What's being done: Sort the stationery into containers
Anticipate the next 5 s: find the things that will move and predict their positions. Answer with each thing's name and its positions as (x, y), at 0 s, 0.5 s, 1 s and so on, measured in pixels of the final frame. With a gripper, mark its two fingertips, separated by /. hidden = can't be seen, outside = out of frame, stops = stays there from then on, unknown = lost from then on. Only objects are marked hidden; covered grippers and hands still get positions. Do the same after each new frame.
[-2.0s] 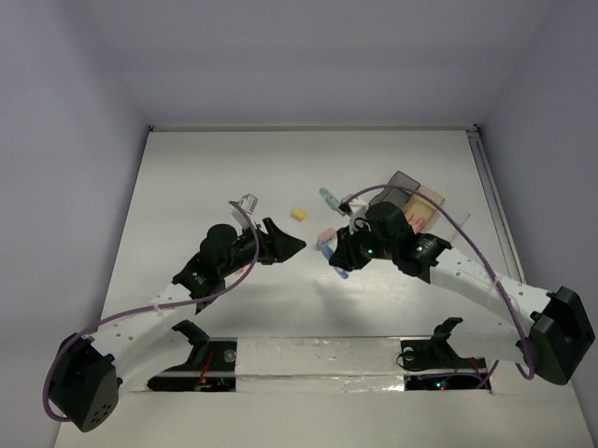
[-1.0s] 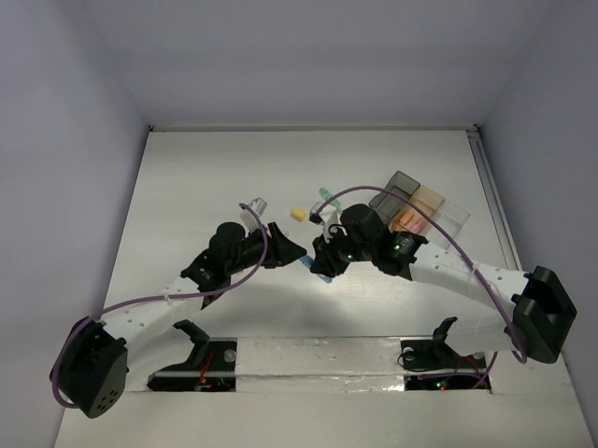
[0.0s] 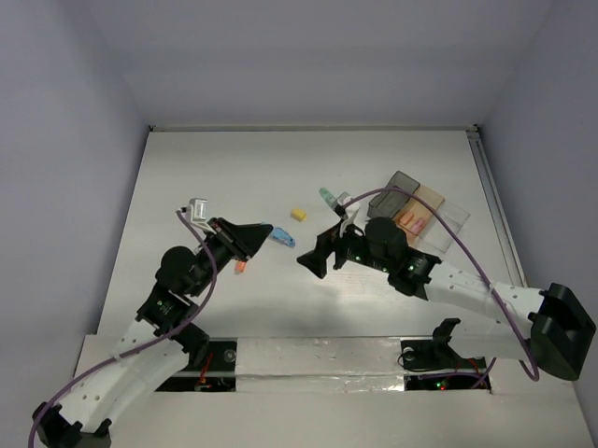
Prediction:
robot's left gripper: (268, 225)/(271, 225) (262, 211)/(263, 212) (263, 214)/(264, 214) (264, 217)/(265, 218) (265, 220)/(267, 221) (264, 221)/(266, 221) (261, 220)/(262, 220) (257, 217)/(259, 217) (258, 217)/(259, 217) (266, 222)/(267, 223) (270, 224)/(271, 224)
robot's right gripper: (296, 259)/(314, 239) (293, 247)/(297, 228) (276, 246)/(275, 233) (274, 242)/(271, 228) (275, 245)/(270, 231) (277, 245)/(272, 233) (281, 246)/(279, 239) (287, 245)/(286, 242) stops

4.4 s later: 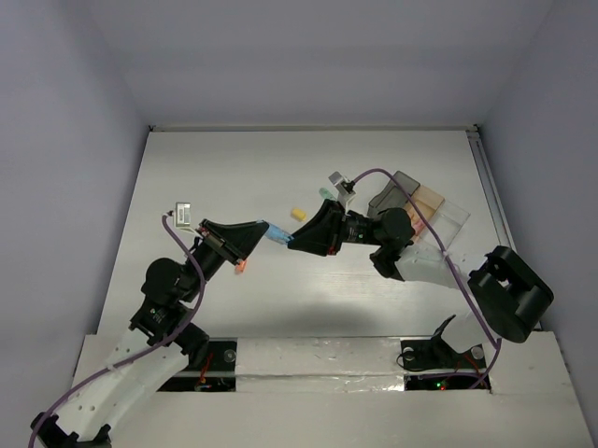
blue highlighter: (276, 233) (276, 230) (276, 227) (278, 221) (287, 201) (311, 193) (360, 201) (408, 209) (413, 217) stops
robot's left gripper: (265, 221)/(266, 222) (269, 224)/(271, 225) (269, 222)/(271, 222) (271, 214)/(272, 214) (273, 220)/(280, 221) (257, 236)/(278, 237) (256, 244)/(278, 248) (256, 248)/(279, 254) (257, 248)/(280, 254) (259, 248)/(283, 253) (259, 245)/(283, 249)
robot's right gripper: (287, 242)/(286, 240) (286, 242)/(285, 239) (285, 240)/(284, 237) (282, 234)/(281, 231) (280, 226)/(279, 223) (327, 181)/(329, 179) (409, 199)/(412, 201) (411, 215)/(414, 217) (409, 202)/(423, 213) (361, 189)/(361, 189) (330, 198)/(345, 194)

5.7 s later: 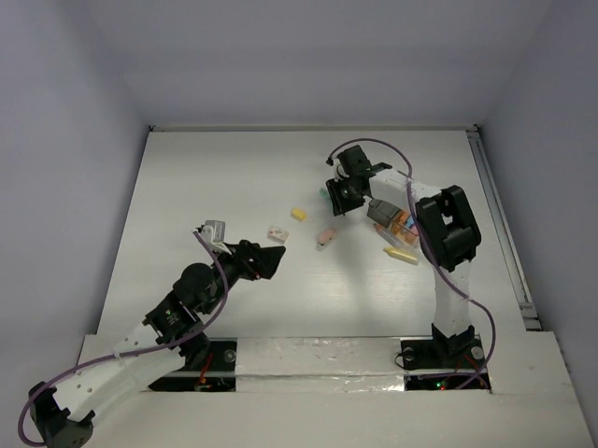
green highlighter: (332, 201) (330, 202) (303, 207) (298, 238) (295, 243) (294, 246) (294, 248) (293, 249) (292, 244) (288, 232) (286, 220)
robot's left gripper: (258, 243)/(284, 246) (257, 243)/(283, 245) (264, 229)/(288, 231) (275, 221)/(289, 221) (278, 223)/(285, 222) (287, 234)/(291, 234) (289, 238)/(292, 238) (287, 237)/(290, 237) (286, 238)/(288, 238) (279, 226)/(281, 226) (274, 212)/(275, 213)
robot's right gripper: (334, 214)/(342, 211) (336, 214)/(337, 213) (314, 215)/(315, 214) (303, 237)/(304, 235) (300, 245)/(300, 244) (300, 248)/(300, 247) (299, 249)/(299, 247) (300, 252)/(300, 250) (301, 251)/(301, 249) (312, 256)/(319, 233) (315, 226)/(320, 217)

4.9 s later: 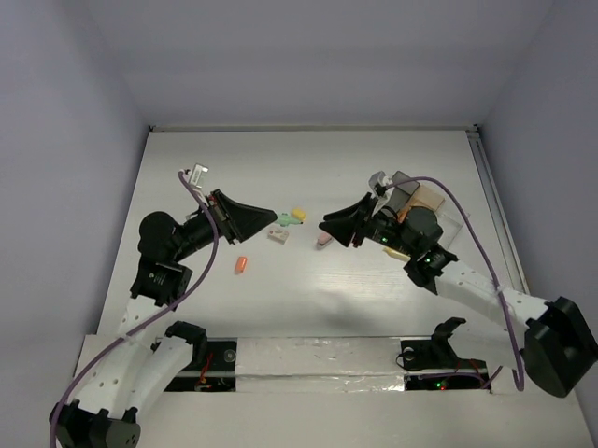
green highlighter: (286, 219) (286, 222) (285, 224) (285, 225) (284, 227) (284, 229) (283, 231) (283, 231) (282, 231) (279, 227) (279, 225)
robot's right gripper: (318, 225)/(322, 218) (294, 236)/(296, 230) (290, 238)/(286, 228) (286, 245)/(277, 231) (289, 244)/(280, 229) (293, 248)/(287, 238) (292, 246)/(290, 243) (293, 246)/(292, 244) (291, 244)/(290, 241) (287, 242)/(286, 240) (283, 236)/(283, 234)

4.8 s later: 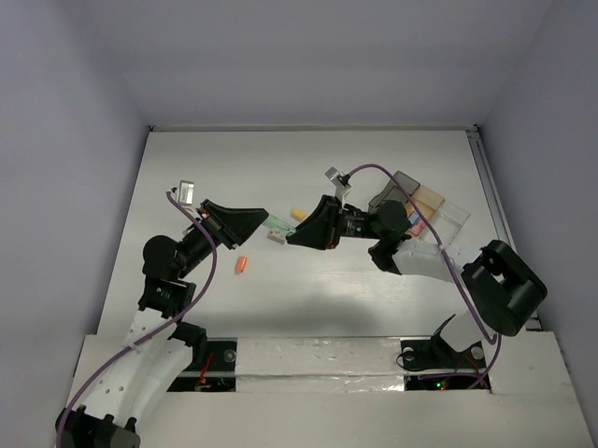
green highlighter: (278, 224) (280, 226) (283, 228) (284, 231) (286, 233) (288, 232) (310, 190) (366, 182) (412, 202) (415, 214) (418, 223)
robot's left gripper: (267, 211)/(268, 212) (264, 207)/(266, 208) (272, 208)/(274, 210) (279, 214)/(280, 215) (284, 215)/(285, 217) (289, 215)/(291, 217) (291, 242)/(305, 248) (275, 235)/(298, 246) (264, 231)/(287, 242) stops
robot's right gripper: (286, 237)/(285, 235) (279, 236)/(280, 235) (285, 243)/(285, 241) (282, 242)/(283, 240) (285, 243)/(286, 240) (284, 246)/(285, 243) (312, 191)/(314, 189) (370, 173)/(373, 174) (405, 217)/(408, 219) (408, 221)/(413, 224) (401, 201)/(422, 213)

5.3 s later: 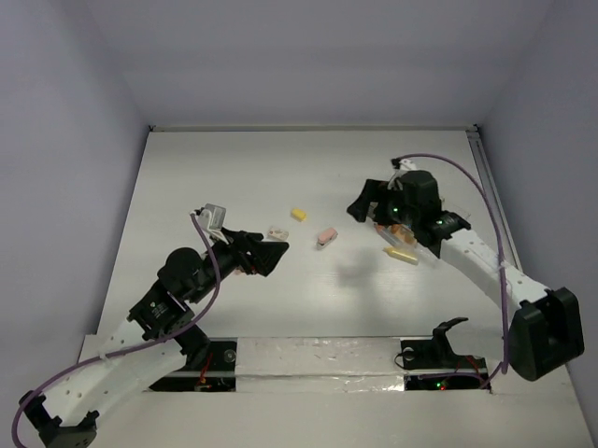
pink mini stapler: (326, 237) (326, 237) (325, 234) hidden hidden hidden (436, 245) hidden hidden hidden (439, 243)
small white staple box: (278, 234) (278, 234) (278, 234) (278, 234) (278, 234) (278, 234) (278, 234) (278, 234) (278, 234) hidden (433, 232)
robot's left gripper: (262, 234)/(287, 243) (240, 219)/(270, 229) (235, 221)/(267, 231) (238, 222)/(268, 234) (234, 226)/(260, 246) (236, 227)/(261, 249) (236, 225)/(262, 245) (227, 217)/(256, 231) (222, 214)/(253, 225) (224, 214)/(254, 226) (224, 218)/(253, 233)
robot's right gripper: (349, 208)/(373, 210) (314, 247)/(340, 246) (313, 234)/(331, 233) (343, 207)/(351, 208) (443, 211)/(450, 216) (439, 220)/(457, 231) (394, 199)/(423, 208) (281, 238)/(304, 223) (270, 243)/(286, 226) (290, 227)/(297, 222) (433, 204)/(441, 209)

